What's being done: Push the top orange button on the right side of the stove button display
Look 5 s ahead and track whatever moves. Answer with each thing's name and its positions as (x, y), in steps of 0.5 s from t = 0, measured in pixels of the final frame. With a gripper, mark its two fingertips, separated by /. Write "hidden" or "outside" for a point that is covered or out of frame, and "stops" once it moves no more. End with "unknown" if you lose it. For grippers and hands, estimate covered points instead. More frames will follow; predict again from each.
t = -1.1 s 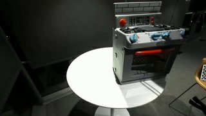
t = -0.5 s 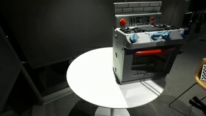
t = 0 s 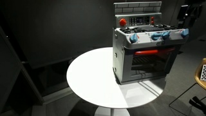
black robot gripper: (180, 27)/(191, 26) (172, 17)/(183, 16) (165, 15)/(176, 14) (160, 17)/(170, 15) (156, 18)/(167, 16) (154, 18)/(165, 16) (153, 18)/(164, 15) (153, 18)/(163, 15) (159, 17)/(170, 14) (167, 15)/(179, 13) outside

